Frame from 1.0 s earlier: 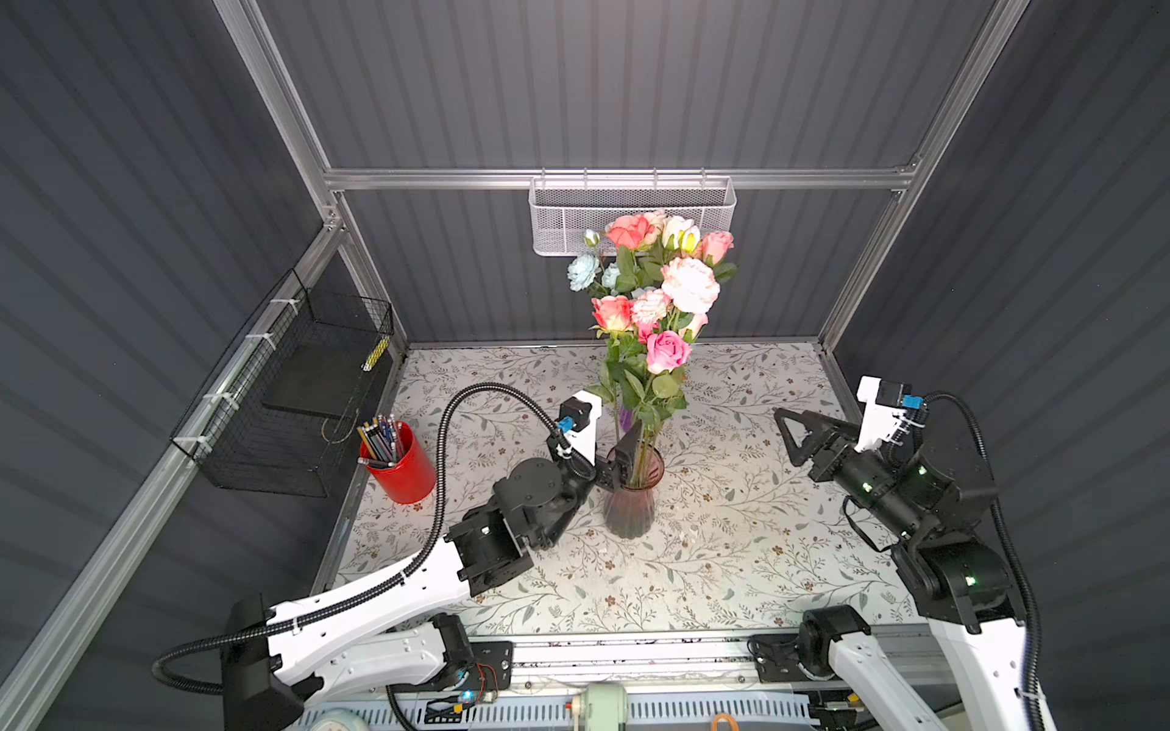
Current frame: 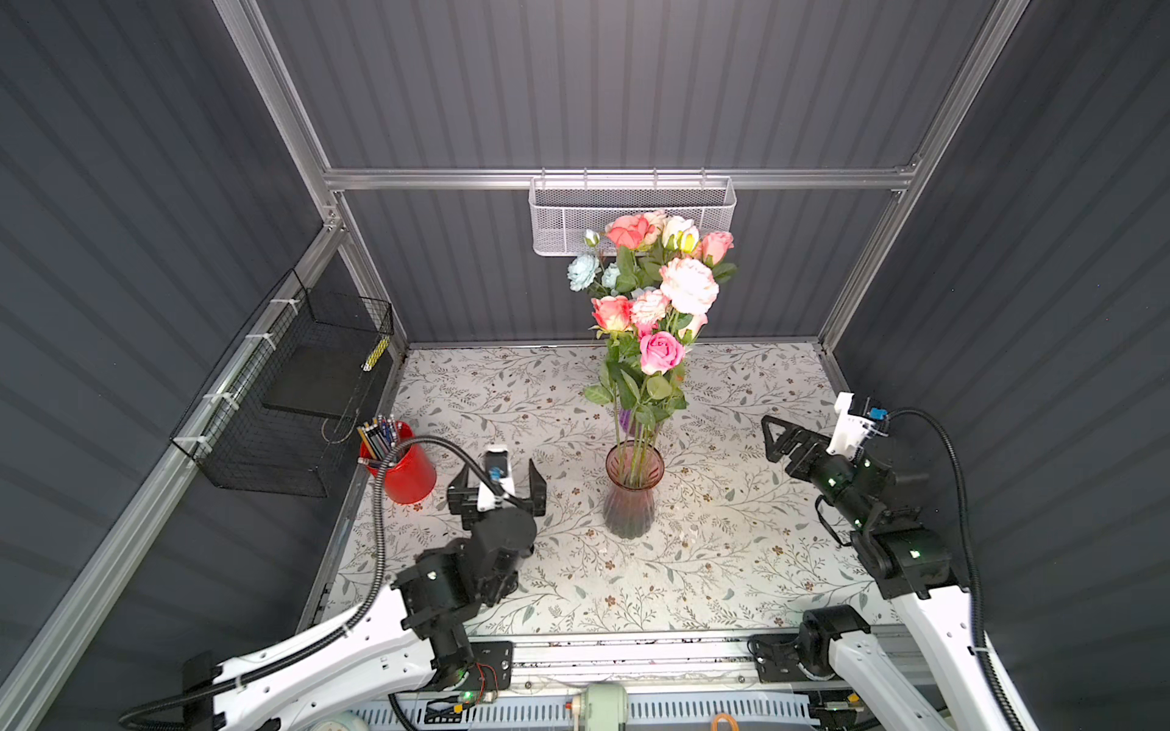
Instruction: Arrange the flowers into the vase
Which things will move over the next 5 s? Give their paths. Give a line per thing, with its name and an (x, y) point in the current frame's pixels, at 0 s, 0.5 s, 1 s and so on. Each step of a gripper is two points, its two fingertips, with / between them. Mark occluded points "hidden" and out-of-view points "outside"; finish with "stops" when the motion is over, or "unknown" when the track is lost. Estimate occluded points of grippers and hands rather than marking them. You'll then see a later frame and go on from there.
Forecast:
left gripper: (464, 466)/(532, 459) (441, 466)/(495, 459) (435, 451)/(484, 442) stops
right gripper: (764, 417)/(804, 428) (748, 429)/(797, 426) (744, 437)/(793, 437) (743, 449)/(795, 447) (757, 438)/(807, 444) (763, 426)/(810, 433) stops

